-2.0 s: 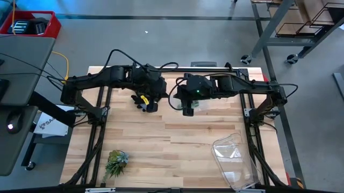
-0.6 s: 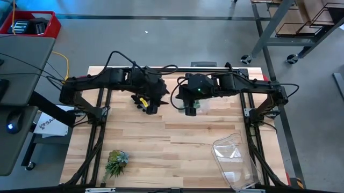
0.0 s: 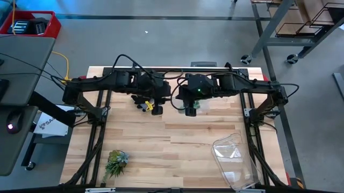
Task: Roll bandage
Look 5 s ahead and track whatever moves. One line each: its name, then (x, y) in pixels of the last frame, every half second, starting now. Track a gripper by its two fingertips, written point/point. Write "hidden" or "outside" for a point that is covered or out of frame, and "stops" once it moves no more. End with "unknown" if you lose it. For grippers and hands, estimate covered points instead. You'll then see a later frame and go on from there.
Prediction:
clear zip bag: (191, 100) (190, 100) (188, 100) (188, 99) (188, 99) (188, 99) (187, 100) (185, 100) (180, 101) (174, 100) (166, 100)
green rolled bandage: (190, 105) (190, 105) (188, 106) (187, 107) (187, 107) (187, 108) (187, 108) (186, 109) (182, 106) (177, 105) (169, 104)
robot's left gripper: (171, 95)/(171, 99) (170, 96)/(170, 96) (166, 96)/(166, 96) (159, 93)/(159, 93) (170, 94)/(170, 100) (174, 92)/(174, 100) (173, 96)/(173, 96) (168, 95)/(168, 95) (161, 92)/(161, 92) (155, 93)/(155, 93) (149, 91)/(149, 91)
robot's right gripper: (177, 97)/(177, 97) (177, 97)/(177, 97) (181, 96)/(181, 96) (184, 96)/(184, 96) (183, 96)/(183, 96) (183, 96)/(183, 96) (183, 96)/(183, 96) (187, 97)/(187, 97) (190, 96)/(190, 96) stops

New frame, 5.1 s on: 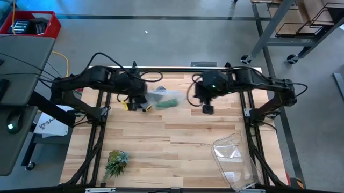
clear zip bag: (164, 100) (163, 103) (163, 106) (162, 107) (163, 105) (163, 104) (163, 103) (167, 103) (178, 107) (190, 112) (195, 113)
green rolled bandage: (167, 104) (165, 105) (162, 106) (161, 105) (161, 103) (162, 101) (161, 101) (165, 102) (177, 107) (189, 113) (195, 117)
clear plastic container: (236, 162) (236, 162) (236, 162) (236, 162) (234, 158) (222, 140) (202, 123) (188, 117) stops
robot's left gripper: (146, 90)/(146, 90) (146, 88)/(146, 88) (152, 89)/(152, 89) (154, 88)/(154, 88) (153, 86)/(153, 86) (153, 86)/(153, 86) (153, 86)/(153, 86) (153, 86)/(153, 86) (180, 97)/(180, 97) (179, 104)/(179, 104) (189, 105)/(189, 105)
robot's right gripper: (192, 96)/(192, 96) (197, 96)/(197, 96) (193, 94)/(193, 94) (229, 146)/(229, 146) (231, 144)/(231, 144) (210, 122)/(210, 122) (183, 117)/(183, 117) (187, 105)/(187, 105) (223, 92)/(223, 92) (228, 96)/(228, 96) (230, 96)/(230, 96)

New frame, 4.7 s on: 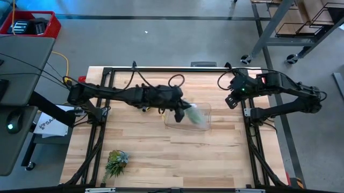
robot's left gripper: (189, 105)/(189, 105) (187, 107)/(187, 107) (176, 105)/(176, 105) (174, 111)/(174, 111) (172, 104)/(173, 111) (158, 98)/(161, 104) (147, 107)/(149, 112) (142, 112)/(144, 116) stops
robot's right gripper: (229, 96)/(229, 96) (230, 96)/(230, 96) (230, 96)/(230, 96) (230, 96)/(230, 96) (230, 96)/(230, 96) (232, 102)/(232, 102) (218, 107)/(218, 107) (224, 103)/(224, 103) (217, 106)/(217, 106) (214, 117)/(214, 117) (218, 120)/(218, 120)

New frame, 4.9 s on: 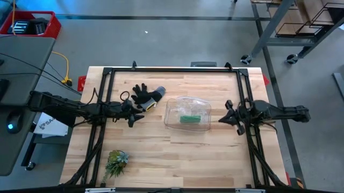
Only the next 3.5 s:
robot's left gripper: (142, 112)/(144, 117) (143, 112)/(144, 117) (142, 112)/(143, 116) (137, 104)/(137, 110) (137, 107)/(136, 114) stops

